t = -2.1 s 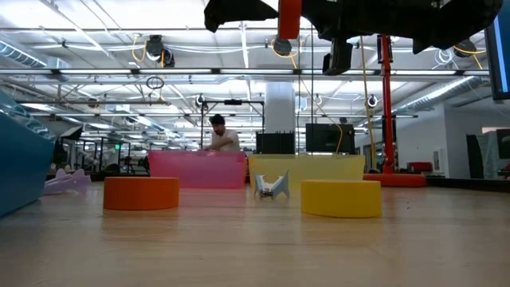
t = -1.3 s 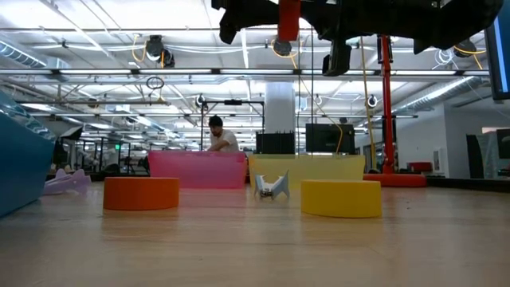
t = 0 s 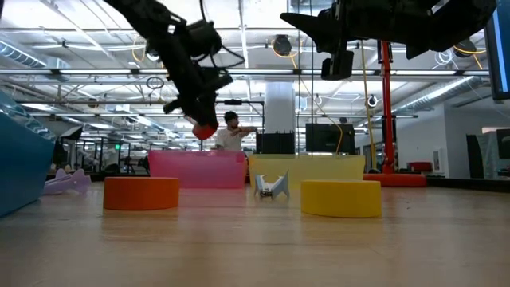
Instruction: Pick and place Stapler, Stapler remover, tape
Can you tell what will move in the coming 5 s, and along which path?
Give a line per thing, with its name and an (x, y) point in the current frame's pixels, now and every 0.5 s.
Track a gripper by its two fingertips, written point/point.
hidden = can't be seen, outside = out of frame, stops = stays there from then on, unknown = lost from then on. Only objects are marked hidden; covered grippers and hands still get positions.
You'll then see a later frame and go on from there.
red tape roll: (205, 128) (222, 150) hidden hidden hidden hidden hidden hidden hidden hidden hidden
orange tape roll: (141, 193) (141, 193) (141, 193) (141, 193) (141, 193) (141, 193) (141, 193) (131, 193) (120, 193) (166, 106) (197, 104)
robot's left gripper: (213, 129)/(215, 128) (229, 148)/(231, 147) (223, 162)/(227, 162) (227, 160)/(236, 158) (226, 140)/(240, 133) (204, 76)/(205, 63) (190, 109)/(181, 104) (160, 169)/(143, 178) (124, 208)/(114, 214) (167, 120)/(166, 121) (192, 107)/(194, 107)
robot's right gripper: outside/(281, 14) outside/(278, 22) outside/(278, 23) outside/(278, 22) outside/(279, 21) outside/(286, 15) outside/(290, 11) outside/(294, 7) stops

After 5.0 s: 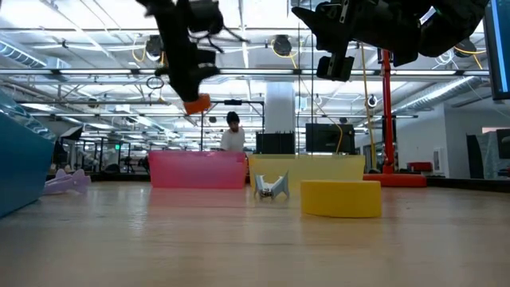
robot's left gripper: (192, 107)/(194, 107) (191, 159)/(193, 160) (181, 172)/(184, 174) (181, 164)/(188, 167) (209, 94)/(216, 90) (212, 86)/(217, 73) (198, 70)/(201, 55) (196, 65)/(199, 49) stops
robot's right gripper: outside/(293, 8) outside/(293, 10) outside/(293, 12) outside/(293, 13) outside outside (350, 47)/(345, 61) (348, 115)/(346, 120) (347, 134)/(347, 153) (332, 135)/(331, 157) (329, 143)/(323, 158)

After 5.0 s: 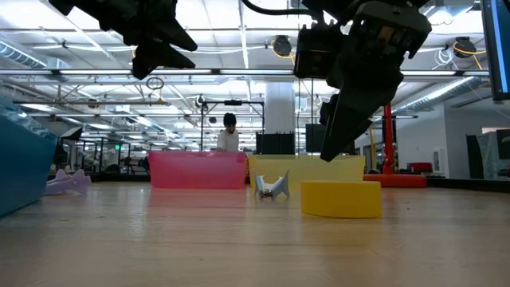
yellow tape roll: (341, 199) (315, 133) (288, 67) (262, 2) (255, 4) (246, 13) (234, 47) (222, 82) (212, 110) hidden hidden
robot's left gripper: (194, 65)/(197, 49) (194, 65)/(197, 49) (196, 63)/(199, 47) (213, 7)/outside outside outside (242, 6)/(242, 0) (214, 75)/(216, 73) (224, 117)/(226, 117) (222, 159)/(224, 159) (223, 171)/(227, 171)
robot's right gripper: (329, 143)/(323, 158) (338, 198)/(331, 206) (333, 192)/(332, 194) (254, 3)/(254, 7) outside/(246, 2) (239, 15)/(239, 19) (245, 27)/(245, 40) (315, 91)/(312, 107) (328, 93)/(323, 102) (333, 58)/(328, 69) (331, 58)/(326, 68)

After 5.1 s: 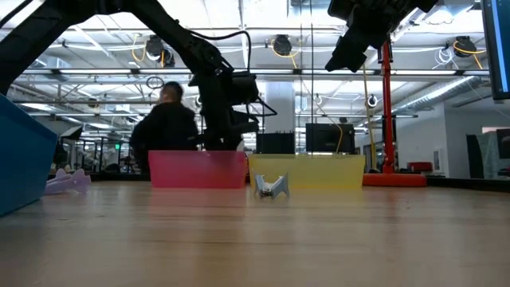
purple staple remover: (67, 183) (67, 183) (67, 183) (67, 183) (67, 183) (67, 183) (81, 176) (160, 134) (253, 83) (285, 120) hidden
robot's left gripper: (226, 171)/(230, 170) (223, 170)/(234, 168) (184, 107)/(197, 101) (104, 125)/(116, 127) (76, 148)/(87, 153) (59, 172)/(70, 177) (67, 189)/(69, 189) (175, 128)/(177, 127) (258, 81)/(259, 80) (290, 115)/(292, 114) (288, 150)/(290, 149)
robot's right gripper: (331, 58)/(326, 68) (331, 58)/(326, 68) (331, 58)/(326, 69) (330, 58)/(326, 68) (330, 58)/(326, 68) (330, 58)/(325, 68) (329, 56)/(324, 66) (347, 78)/(343, 85) (362, 62)/(358, 73) (376, 64)/(372, 76) (377, 73)/(374, 85)

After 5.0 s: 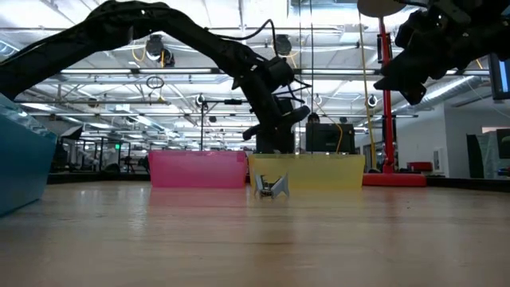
grey-blue staple remover: (272, 187) (272, 187) (272, 187) (272, 187) (272, 187) (272, 187) (272, 187) (272, 187) (272, 187) (279, 185) (290, 168)
robot's left gripper: (288, 150)/(290, 149) (291, 147)/(295, 146) (283, 153)/(287, 151) (284, 153)/(292, 148) (274, 93)/(281, 87) (239, 35)/(245, 28) (204, 32)/(208, 21) (181, 46)/(184, 34) (174, 58)/(178, 47) stops
robot's right gripper: (377, 73)/(374, 85) (378, 74)/(374, 86) (377, 74)/(374, 86) (376, 71)/(374, 85) outside/(356, 1) (326, 7)/(318, 20) (300, 53)/(291, 60) (293, 127)/(282, 125) (276, 172)/(264, 166) (290, 189)/(281, 184) (293, 180)/(291, 179)

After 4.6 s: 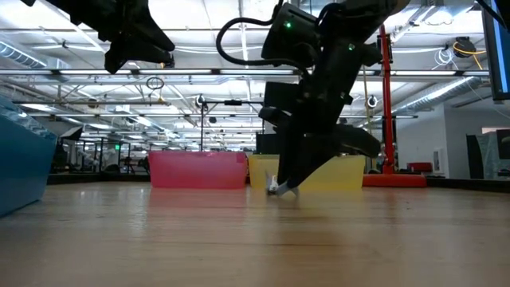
grey-blue staple remover: (281, 185) (292, 164) (298, 123) (317, 147) hidden hidden hidden hidden hidden hidden hidden
robot's left gripper: (172, 60)/(176, 49) (173, 60)/(176, 49) (173, 60)/(176, 49) (173, 60)/(176, 49) (173, 60)/(176, 49) (169, 52)/(170, 41) (137, 58)/(132, 45) (116, 62)/(106, 49) (108, 63)/(96, 50) (106, 63)/(93, 49) (103, 60)/(88, 47)
robot's right gripper: (288, 187)/(281, 183) (291, 163)/(290, 163) (294, 110)/(294, 110) (317, 158)/(317, 158) (316, 167)/(315, 166) (315, 112)/(315, 111) (350, 84)/(351, 86) (371, 89)/(373, 94) (384, 83)/(383, 90) (382, 84)/(381, 91) (395, 87)/(393, 95)

